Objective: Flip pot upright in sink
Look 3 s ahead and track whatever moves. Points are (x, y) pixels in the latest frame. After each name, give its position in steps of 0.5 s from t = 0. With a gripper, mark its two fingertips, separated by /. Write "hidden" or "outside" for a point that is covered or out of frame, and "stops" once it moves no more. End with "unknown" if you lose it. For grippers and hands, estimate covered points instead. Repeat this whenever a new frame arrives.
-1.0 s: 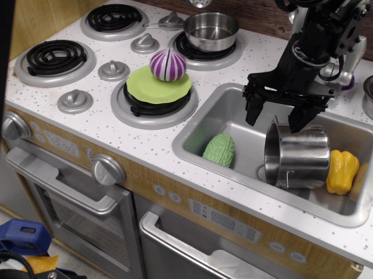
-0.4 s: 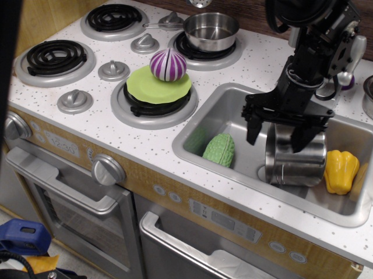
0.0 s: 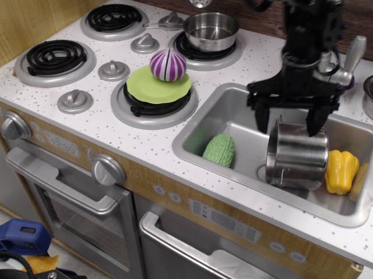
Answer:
steel pot with two handles: (297, 155) (297, 156) (298, 158) (299, 155) (300, 151) (306, 149) (307, 152)
black robot gripper: (263, 131)/(312, 135) (268, 134)/(311, 128) (273, 136)/(310, 121) (279, 135)/(313, 117) (285, 133)/(318, 113) (299, 130)/(324, 117) (308, 134)/(325, 126)

